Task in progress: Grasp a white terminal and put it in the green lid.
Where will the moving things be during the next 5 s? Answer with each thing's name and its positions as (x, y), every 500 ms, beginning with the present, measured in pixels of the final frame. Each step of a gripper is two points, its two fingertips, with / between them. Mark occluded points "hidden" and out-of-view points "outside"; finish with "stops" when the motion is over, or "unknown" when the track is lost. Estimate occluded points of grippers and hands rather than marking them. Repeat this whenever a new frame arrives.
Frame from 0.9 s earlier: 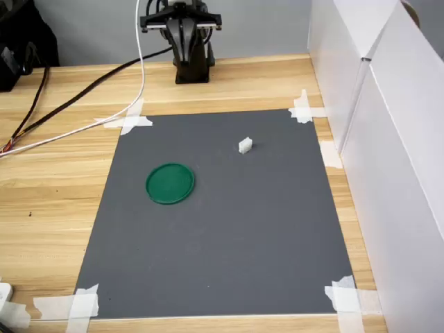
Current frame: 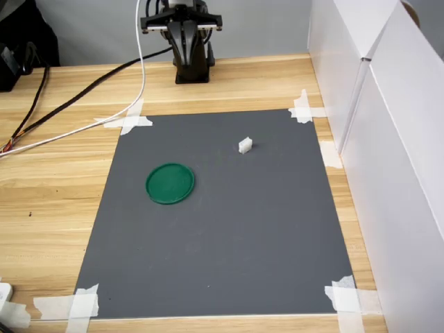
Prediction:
gripper: (189, 70)/(189, 70) (196, 73)/(196, 73) (223, 75)/(223, 75) (251, 91)/(244, 99) (257, 99)/(240, 125) (253, 114)/(235, 140) (255, 120)/(237, 147) (259, 120)/(242, 145) (256, 129)/(239, 154) (252, 136)/(237, 158) (249, 141)/(242, 153)

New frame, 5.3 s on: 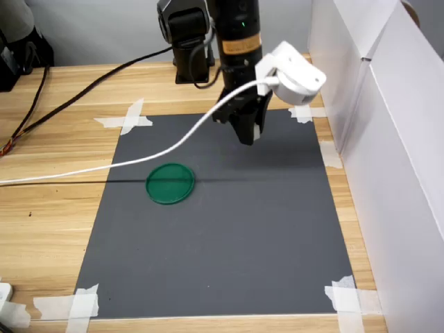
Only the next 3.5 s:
white terminal: (253, 132) (217, 143) (181, 155) (165, 165) (164, 174) (161, 181) stops
gripper: (256, 131)/(246, 142) (177, 125)/(158, 136) (172, 152)/(157, 163) (173, 164)/(159, 175) (173, 169)/(157, 182) (177, 172)/(151, 190) (142, 122)/(125, 122) outside

